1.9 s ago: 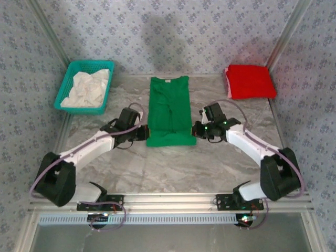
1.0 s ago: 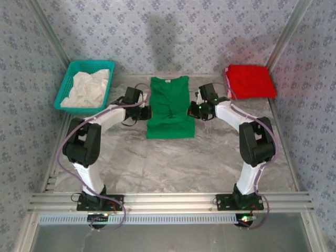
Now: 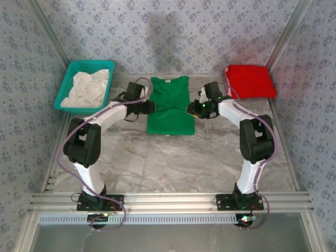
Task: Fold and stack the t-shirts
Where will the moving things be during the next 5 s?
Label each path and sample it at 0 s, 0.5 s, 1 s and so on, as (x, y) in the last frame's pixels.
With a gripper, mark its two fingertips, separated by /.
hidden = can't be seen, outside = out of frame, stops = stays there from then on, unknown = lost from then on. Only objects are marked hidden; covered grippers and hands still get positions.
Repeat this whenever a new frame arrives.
green t-shirt: (170, 107) (170, 107) (170, 108) (169, 108) (169, 109) (169, 122) stops
robot's left gripper: (148, 108)/(153, 108) (157, 107)/(160, 107) (145, 99)/(149, 98) (156, 129)/(156, 129) (154, 134)/(154, 134) (152, 148)/(152, 148) (138, 145)/(143, 143) (140, 157)/(146, 154) (144, 152)/(149, 149) (148, 150)/(150, 149) (149, 149)/(149, 149)
robot's right gripper: (188, 112)/(192, 114) (182, 115)/(183, 115) (184, 116)/(184, 116) (182, 124)/(182, 124) (183, 133)/(184, 133) (185, 148)/(185, 148) (197, 138)/(200, 140) (189, 148)/(195, 151) stops

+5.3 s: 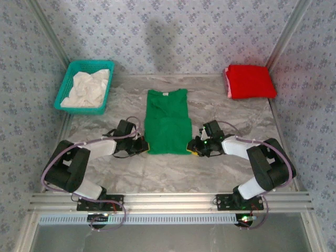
green t-shirt: (167, 123) (169, 127) (170, 129) (170, 125) (170, 118) (170, 113) stops
robot's left gripper: (149, 149)/(149, 149) (148, 148)/(148, 148) (148, 160)/(148, 160) (150, 139)/(150, 139) (150, 114)/(150, 114) (143, 90)/(154, 86) (156, 105)/(158, 104) (157, 117)/(159, 116) stops
robot's right gripper: (187, 149)/(191, 151) (189, 149)/(189, 149) (194, 161)/(194, 161) (192, 137)/(193, 137) (192, 113)/(192, 113) (185, 86)/(193, 91) (182, 103)/(182, 103) (179, 119)/(180, 119) (190, 105)/(197, 109) (184, 113)/(191, 117) (179, 112)/(183, 115)

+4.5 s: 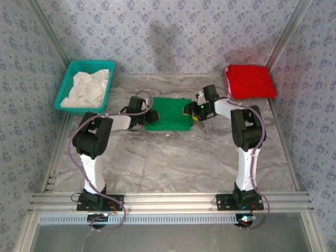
green t-shirt: (169, 114) (168, 113) (173, 110) (188, 100) (208, 85) (225, 76) (235, 73) (241, 74) (245, 77) stops
robot's left gripper: (155, 117)/(157, 116) (155, 117)/(158, 116) (146, 114)/(159, 110) (136, 108)/(151, 106) (156, 107)/(172, 111) (155, 112)/(170, 117) (153, 113)/(169, 118) (150, 112)/(166, 118) (128, 109)/(147, 111) (93, 120)/(113, 115) (81, 139)/(100, 132)
robot's right gripper: (184, 113)/(191, 117) (179, 113)/(183, 115) (184, 111)/(184, 111) (199, 94)/(200, 94) (217, 74)/(218, 74) (231, 65)/(232, 65) (246, 60)/(247, 60) (259, 64)/(260, 64) (269, 69)/(288, 67) (257, 77)/(277, 80) (227, 114)/(247, 116)

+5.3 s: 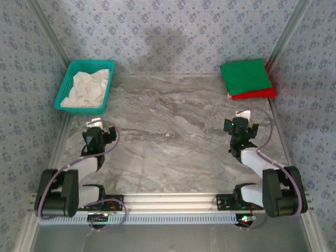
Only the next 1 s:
robot's left gripper: (91, 131)/(109, 127) (96, 127)/(114, 126) (94, 119)/(112, 117)
robot's right gripper: (232, 120)/(251, 124) (226, 122)/(244, 124) (225, 119)/(243, 119)

